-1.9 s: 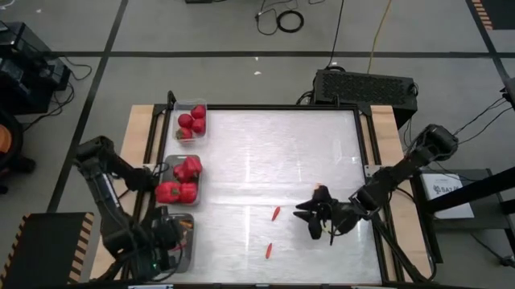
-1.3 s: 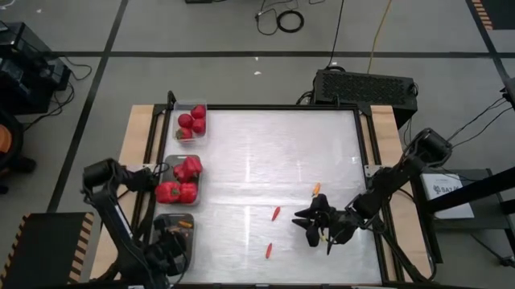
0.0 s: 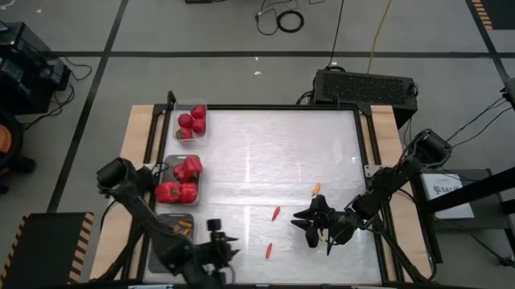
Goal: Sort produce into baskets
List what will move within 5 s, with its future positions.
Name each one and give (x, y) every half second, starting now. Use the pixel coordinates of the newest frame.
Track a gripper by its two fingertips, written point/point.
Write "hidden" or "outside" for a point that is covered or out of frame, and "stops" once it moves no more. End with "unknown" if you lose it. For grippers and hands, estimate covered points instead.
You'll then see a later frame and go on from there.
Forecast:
red chili pepper: (276, 214) (278, 214) (279, 215) (279, 215) (273, 218) (244, 234) (199, 253) (180, 255) (182, 253) hidden hidden
robot's left gripper: (237, 240)/(238, 250) (267, 228)/(270, 236) (275, 213)/(280, 220) (278, 212)/(283, 218) (277, 218)/(277, 219) (251, 237)/(251, 238) (190, 251)/(190, 252) (173, 250)/(173, 250) (174, 244)/(177, 251) (211, 241)/(212, 251) (260, 247)/(261, 256)

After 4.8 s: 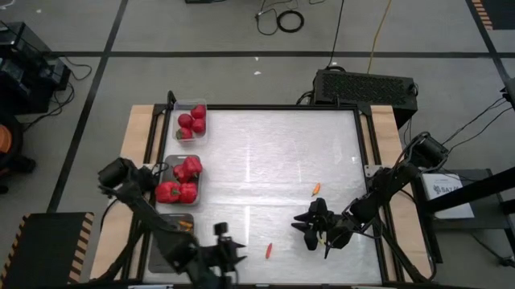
orange chili pepper: (316, 189) (316, 189) hidden hidden hidden hidden hidden hidden (257, 198) (204, 230) (182, 241)
robot's left gripper: (243, 248)/(244, 258) (268, 242)/(269, 251) (243, 226)/(244, 234) (205, 173)/(206, 175) (188, 129)/(189, 131) (208, 132)/(209, 134) (210, 155)/(211, 157) (211, 158)/(211, 160) (211, 161)/(211, 163) (214, 169)/(214, 171) (214, 169)/(214, 171)
robot's right gripper: (292, 224)/(294, 219) (291, 219)/(294, 214) (300, 187)/(304, 184) (316, 183)/(321, 181) (315, 185)/(320, 183) (316, 185)/(322, 184) (317, 192)/(322, 191) (314, 191)/(314, 191) (256, 186)/(256, 186) (193, 226)/(194, 226) (174, 237)/(174, 237)

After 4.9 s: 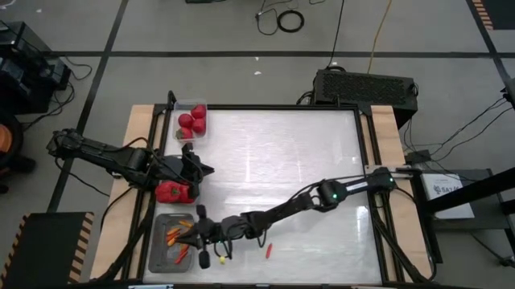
red chili pepper: (269, 250) (269, 250) (269, 250) (269, 250) hidden hidden hidden hidden hidden (197, 255) (183, 251)
robot's left gripper: (214, 169)/(214, 171) (214, 169)/(214, 171) (214, 169)/(214, 171) (214, 170)/(214, 171) (215, 172)/(216, 174) (220, 176)/(221, 178) (220, 176)/(221, 178) (220, 176)/(221, 178) (220, 175)/(221, 177) (222, 174)/(223, 176) (224, 175)/(225, 177)
robot's right gripper: (174, 238)/(174, 238) (178, 231)/(178, 229) (177, 242)/(177, 234) (222, 242)/(221, 234) (263, 256)/(258, 249) (270, 260)/(264, 255) (269, 256)/(264, 251) (269, 254)/(267, 252) (240, 252)/(240, 251) (189, 256)/(188, 256) (178, 246)/(178, 245)

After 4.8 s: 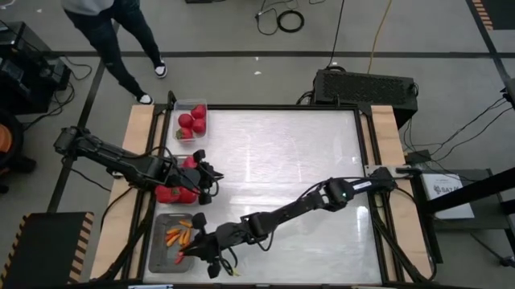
robot's left gripper: (224, 176)/(224, 177) (225, 175)/(225, 177) (225, 175)/(225, 177) (229, 161)/(230, 163) (220, 155)/(221, 157) (201, 163)/(201, 165) (200, 162)/(200, 164) (200, 154)/(201, 156) (201, 151)/(201, 152) stops
robot's right gripper: (180, 252)/(180, 251) (179, 241)/(179, 237) (181, 242)/(180, 231) (207, 233)/(205, 223) (242, 210)/(240, 205) (249, 182)/(249, 181) (258, 164)/(258, 164) (282, 161)/(282, 161) (304, 158)/(304, 158) (306, 166)/(306, 166) (308, 161)/(308, 161)

